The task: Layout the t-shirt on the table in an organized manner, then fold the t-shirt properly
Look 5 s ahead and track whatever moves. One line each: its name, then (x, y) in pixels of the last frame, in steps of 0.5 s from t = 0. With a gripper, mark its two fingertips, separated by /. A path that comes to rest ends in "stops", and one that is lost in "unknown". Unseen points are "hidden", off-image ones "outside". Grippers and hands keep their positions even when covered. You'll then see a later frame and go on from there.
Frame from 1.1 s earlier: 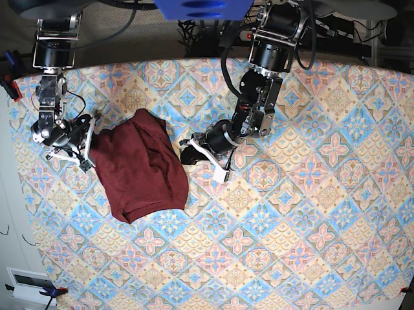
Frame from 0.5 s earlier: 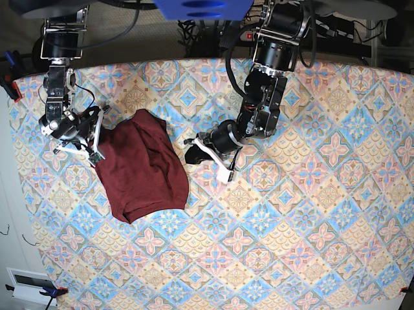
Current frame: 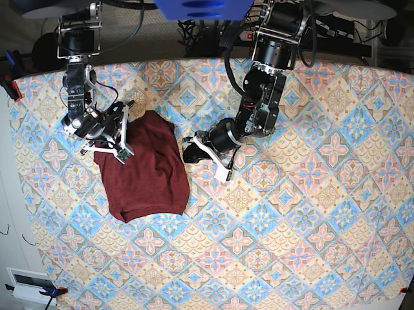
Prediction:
robot's left gripper: (175, 154)/(175, 154) (180, 157)/(180, 157) (154, 148)/(154, 148) (133, 131)/(132, 131) (144, 131)/(144, 131) (166, 138)/(165, 137) (149, 143)/(148, 143) (200, 119)/(200, 119) (280, 67)/(279, 67) (324, 28)/(324, 28) (310, 10)/(309, 10)
robot's right gripper: (119, 129)/(119, 129) (126, 129)/(125, 129) (115, 132)/(114, 132) (103, 133)/(103, 133) (107, 138)/(107, 138) (89, 129)/(89, 129) (65, 122)/(65, 122) (49, 83)/(49, 83) (56, 31)/(55, 31) outside outside

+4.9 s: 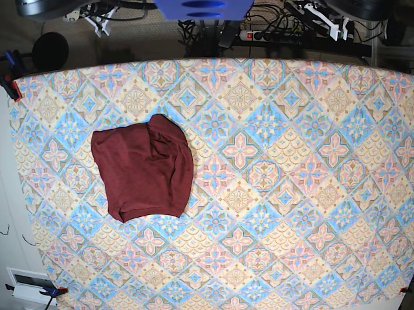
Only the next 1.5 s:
robot's left gripper: (312, 10)/(312, 10) (288, 15)/(287, 15) (257, 21)/(257, 21) (251, 33)/(251, 33)
robot's right gripper: outside (139, 7)/(138, 7) (166, 11)/(166, 11) (164, 14)/(164, 14)

